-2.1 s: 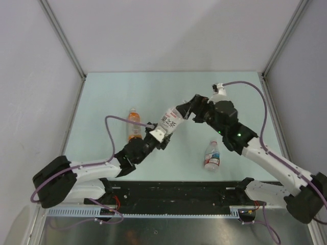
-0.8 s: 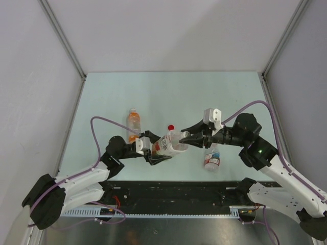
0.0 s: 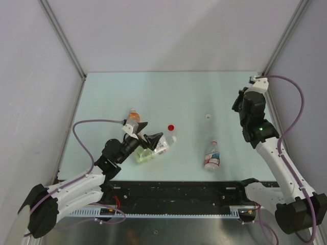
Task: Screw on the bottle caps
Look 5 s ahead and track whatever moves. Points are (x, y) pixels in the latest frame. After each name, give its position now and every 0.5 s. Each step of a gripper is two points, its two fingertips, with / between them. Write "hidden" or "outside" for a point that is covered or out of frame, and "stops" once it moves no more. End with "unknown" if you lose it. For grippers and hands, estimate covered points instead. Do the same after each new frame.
large bottle with white label: (155, 149) (154, 140) (153, 153) (155, 150) (158, 147) (160, 143) (170, 138) (186, 133) (222, 123) (246, 117) (245, 118)
robot's left gripper: (148, 123)/(162, 132) (148, 123)/(162, 131) (151, 123)/(165, 130) (154, 141)/(167, 148) (161, 147)/(168, 152) (168, 131)/(174, 139) (168, 131)/(174, 140) (162, 126)/(174, 142) (147, 124)/(162, 128) (140, 122)/(157, 123) (143, 123)/(159, 126)
robot's right gripper: (239, 97)/(239, 97) (233, 98)/(234, 98) (225, 106)/(244, 110) (218, 117)/(235, 119) (216, 118)/(233, 119) (187, 126)/(198, 122) (171, 128)/(177, 124) (197, 113)/(203, 113) (244, 91)/(250, 93) (255, 97)/(260, 99) (250, 97)/(268, 106)

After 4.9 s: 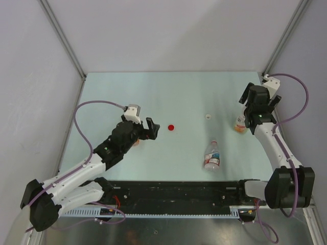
red bottle cap: (171, 128) (171, 128) (171, 128) (171, 128) (172, 128) (172, 127) (169, 124) (165, 128) (162, 134) stops
robot's left gripper: (142, 123)/(158, 125) (147, 127)/(162, 130) (159, 118)/(174, 119) (165, 122)/(173, 123) (168, 126)/(171, 127) (171, 128)/(171, 128) (166, 120)/(166, 120) (162, 129)/(162, 129) (160, 131)/(160, 131) (161, 133)/(161, 133) (159, 127)/(163, 138)
robot's right gripper: (250, 96)/(267, 105) (248, 95)/(267, 104) (199, 121)/(214, 117) (209, 123)/(226, 120) (210, 123)/(228, 121) (210, 123)/(228, 121) (198, 125)/(213, 122) (175, 125)/(177, 127) (165, 132)/(164, 135) (163, 135)/(161, 137) (162, 136)/(162, 137)

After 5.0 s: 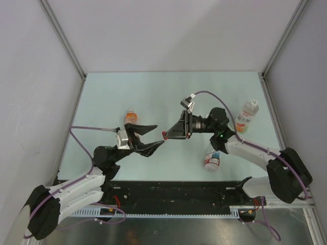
red bottle cap: (165, 135) (183, 130) (189, 139) (188, 138) stops
small bottle with red and blue label: (212, 157) (212, 157) (212, 157) (212, 157) (212, 157) (212, 157) (210, 156) (207, 146) (200, 140) (192, 136) (184, 133)
robot's left gripper: (157, 126)/(164, 140) (143, 124)/(156, 132) (134, 129)/(149, 130) (133, 129)/(148, 131) (134, 128)/(149, 130) (134, 130)/(150, 132) (134, 130)/(150, 132) (140, 130)/(155, 133) (167, 130)/(173, 142) (178, 131)/(183, 140) (181, 132)/(185, 139)
robot's right gripper: (164, 134)/(164, 135) (183, 127)/(188, 127) (186, 136)/(191, 137) (184, 133)/(200, 132) (211, 126)/(228, 130) (209, 138)/(223, 142) (210, 144)/(217, 146) (206, 132)/(212, 133) (184, 112)/(188, 110) (173, 117)/(178, 114) (175, 116)/(181, 114)

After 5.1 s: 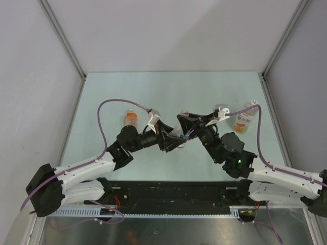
red bottle cap: (188, 137) hidden (188, 137) (188, 137) (188, 137) (188, 137) (188, 138) hidden (188, 139) (185, 143) (183, 146)
small bottle with red and blue label: (182, 132) (183, 131) (176, 133) (156, 130) (154, 132) (154, 134) (154, 136) (157, 138) (163, 146) (166, 153) (166, 153)
robot's left gripper: (181, 132)/(186, 139) (183, 134)/(186, 140) (175, 133)/(179, 139) (154, 130)/(160, 134) (149, 131)/(156, 135) (152, 133)/(158, 138) (153, 134)/(159, 140) (154, 135)/(160, 141) (166, 146)/(169, 154) (169, 150)/(171, 158) (169, 151)/(171, 158)
robot's right gripper: (179, 114)/(185, 112) (186, 112)/(191, 112) (193, 113)/(210, 111) (198, 125)/(214, 127) (183, 135)/(196, 135) (183, 135)/(191, 134) (186, 137)/(192, 136) (187, 133)/(192, 132) (190, 130)/(193, 127) (186, 148)/(186, 143) (184, 147)/(185, 143)

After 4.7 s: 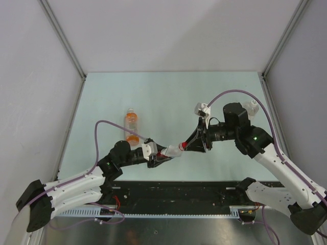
red bottle cap: (183, 146) (182, 146) (184, 144) (182, 146) (181, 147) (180, 147) (179, 147) (178, 145) (178, 141) hidden (182, 128)
small bottle with red and blue label: (166, 153) (166, 153) (166, 153) (165, 154) (166, 155) (166, 156) (165, 156) (165, 154) (165, 149) (165, 144) (167, 140)
robot's left gripper: (169, 150)/(171, 158) (169, 151)/(170, 159) (168, 151)/(170, 159) (167, 151)/(169, 158) (169, 152)/(170, 159) (168, 154)/(170, 161) (167, 155)/(169, 162) (165, 153)/(167, 159) (164, 147)/(167, 152) (168, 140)/(171, 146) (169, 136)/(173, 142)
robot's right gripper: (185, 147)/(185, 143) (183, 148)/(185, 143) (185, 144)/(187, 139) (182, 148)/(184, 143) (181, 149)/(182, 144) (181, 149)/(182, 144) (179, 149)/(181, 144) (177, 147)/(180, 144) (177, 139)/(181, 138) (172, 139)/(179, 138) (171, 141)/(183, 133)

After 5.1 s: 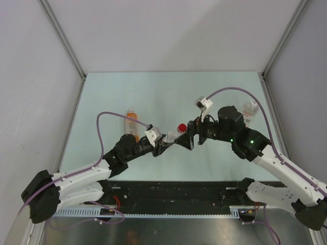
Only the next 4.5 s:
red bottle cap: (182, 128) (179, 138) (179, 147) (180, 151) (179, 144) (177, 135) (176, 127) (177, 123) hidden (183, 143)
small bottle with red and blue label: (168, 139) (166, 146) (166, 153) (166, 155) (166, 150) (164, 144) (163, 138) (163, 134) (165, 138) (168, 149)
robot's left gripper: (169, 137)/(173, 142) (169, 144)/(171, 150) (171, 152)/(171, 159) (171, 152)/(171, 159) (171, 153)/(171, 160) (170, 151)/(171, 158) (164, 136)/(167, 141) (164, 131)/(168, 136) (166, 136)/(170, 141) (169, 146)/(171, 153)
robot's right gripper: (175, 140)/(186, 130) (188, 150)/(193, 132) (187, 159)/(186, 140) (181, 160)/(178, 144) (180, 158)/(179, 148) (178, 152)/(178, 145) (174, 126)/(179, 124) (175, 119)/(182, 119) (175, 126)/(188, 114) (189, 160)/(188, 139)

